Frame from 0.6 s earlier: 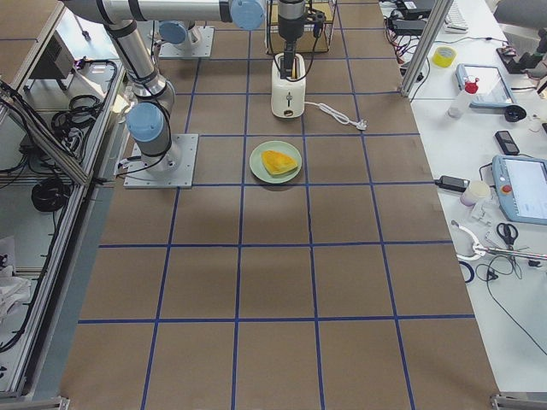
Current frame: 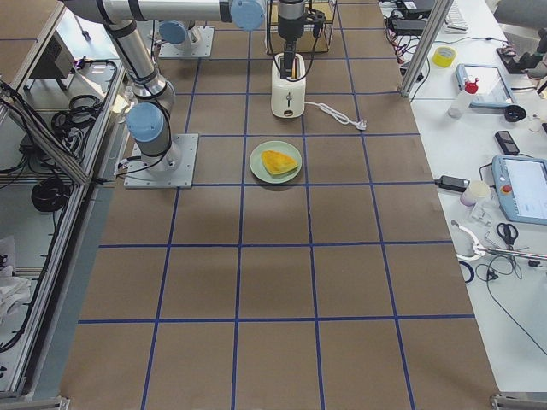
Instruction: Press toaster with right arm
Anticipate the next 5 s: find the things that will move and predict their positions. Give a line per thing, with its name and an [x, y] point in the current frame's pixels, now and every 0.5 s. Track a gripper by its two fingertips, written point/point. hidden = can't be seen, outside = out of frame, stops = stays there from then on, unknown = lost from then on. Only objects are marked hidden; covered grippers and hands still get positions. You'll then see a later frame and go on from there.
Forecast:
robot gripper: [287, 76]/[290, 76] [287, 75]/[290, 75] [287, 74]/[290, 74] [287, 73]/[289, 73] [286, 74]/[289, 74] [289, 75]/[291, 75] [291, 77]/[294, 77] [293, 80]/[295, 80] [292, 89]/[294, 89] [290, 99]/[292, 99] [289, 102]/[292, 102]

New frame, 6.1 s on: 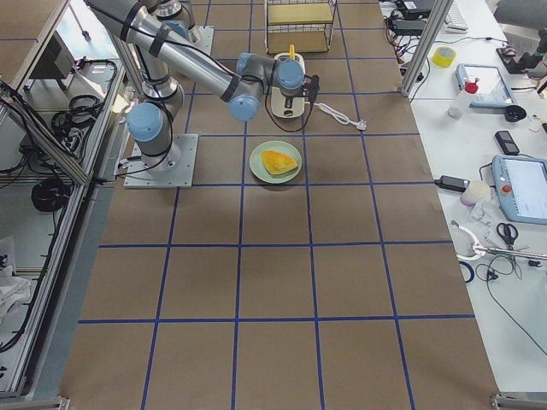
robot gripper: [287, 107]/[290, 107] [287, 109]/[290, 109] [287, 111]/[290, 111] [287, 113]/[290, 113] [287, 114]/[290, 114] [287, 114]/[289, 114] [285, 114]/[287, 114] [283, 111]/[286, 111] [283, 100]/[286, 100] [284, 88]/[286, 88] [282, 82]/[285, 82]

